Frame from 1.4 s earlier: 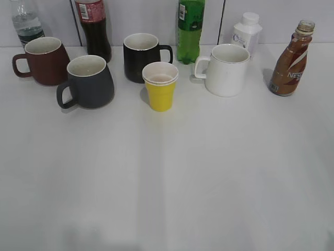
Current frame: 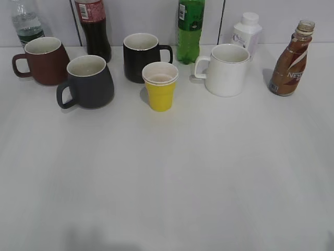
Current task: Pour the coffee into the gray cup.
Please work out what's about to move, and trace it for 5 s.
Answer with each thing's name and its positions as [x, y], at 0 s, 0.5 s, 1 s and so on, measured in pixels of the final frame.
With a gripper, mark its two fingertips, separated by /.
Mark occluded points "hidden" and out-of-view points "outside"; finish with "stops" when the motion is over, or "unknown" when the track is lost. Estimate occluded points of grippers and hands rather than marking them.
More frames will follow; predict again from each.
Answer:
gray mug: [88, 82] [88, 82] [88, 82] [88, 82] [88, 82] [88, 82] [85, 82] [83, 80] [86, 75] [88, 78] [78, 71]
left gripper: outside outside outside [51, 71]/[24, 66] [58, 85]/[33, 81] [65, 99]/[41, 96] [61, 93]/[38, 92] [67, 81]/[50, 79] [68, 75]/[61, 72] [69, 72]/[63, 68] [57, 64]/[51, 61]

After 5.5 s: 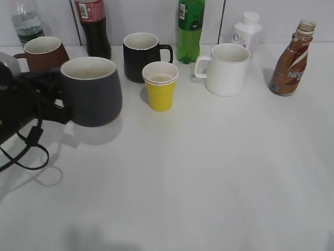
gray mug: [88, 92] [116, 106] stops
brown Nescafe coffee bottle: [291, 61] [291, 61] [291, 61] [291, 61] [291, 61] [291, 61] [291, 60] [291, 57] [292, 45] [254, 18] [202, 27]
left gripper: [66, 78]/[60, 72] [94, 86]/[91, 79] stops
right gripper: outside outside outside outside [317, 48]/[333, 47] [288, 67]/[325, 65] [273, 63]/[308, 62] [268, 62]/[298, 61] [269, 53]/[299, 52] [229, 26]/[265, 23] [176, 38]/[214, 33]

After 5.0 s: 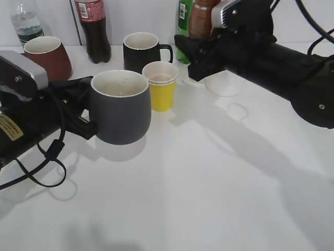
gray mug: [116, 107] [119, 111] [125, 107] [131, 111] [133, 114] stops
brown Nescafe coffee bottle: [202, 27] [195, 34] [192, 38] [189, 40] [188, 43] [186, 47] [185, 50] stops
left gripper: [94, 87]/[92, 79] [97, 89]/[96, 81] [104, 84]/[103, 76] [111, 85]/[111, 77] stops
right gripper: [176, 38]/[214, 33] [175, 52]/[210, 32] [175, 55]/[207, 23] [176, 56]/[194, 20] [179, 55]/[185, 20] [182, 53]/[183, 20] [185, 52]/[181, 20] [185, 51]/[180, 20] [185, 51]/[180, 20] stops

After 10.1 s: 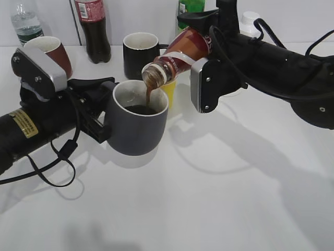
gray mug: [133, 117] [132, 116] [130, 112] [126, 107] [108, 92] [76, 81] [76, 74] [87, 78] [87, 80] [87, 82] [86, 83]
brown Nescafe coffee bottle: [184, 52] [185, 49] [187, 40] [197, 28] [198, 23] stops
left gripper: [114, 88]/[113, 80] [113, 88]/[112, 79] [110, 86]/[110, 78] [105, 83]/[104, 75] [85, 74]/[80, 68] [55, 67]/[49, 62] [56, 63]/[49, 58] [68, 68]/[61, 65] [69, 71]/[62, 67] [69, 74]/[61, 70] [68, 77]/[59, 73]
right gripper: [185, 50]/[178, 17] [184, 53]/[182, 19] [174, 59]/[191, 22] [168, 41]/[206, 33] [167, 35]/[207, 32] stops

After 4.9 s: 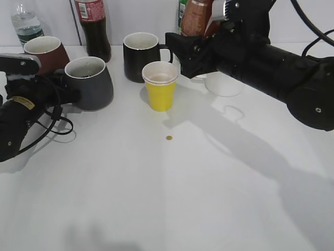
brown Nescafe coffee bottle: [198, 24] [198, 24] [198, 24] [202, 25] [207, 27] [256, 13] [308, 12] [311, 32] [293, 44] [284, 49] [284, 51]
left gripper: [68, 77]/[59, 73] [69, 78]/[55, 75] [68, 79]/[48, 76] [54, 82]/[34, 79] [40, 85]/[20, 82] [14, 67]/[5, 66] outside outside outside outside outside
right gripper: [167, 36]/[207, 32] [167, 36]/[207, 32] [167, 36]/[207, 32] [172, 38]/[211, 35] [177, 41]/[216, 37] [223, 19]/[263, 15] [278, 12]/[316, 10] [282, 37]/[316, 36] [268, 55]/[299, 53] [262, 59]/[292, 57] [259, 61]/[294, 59]

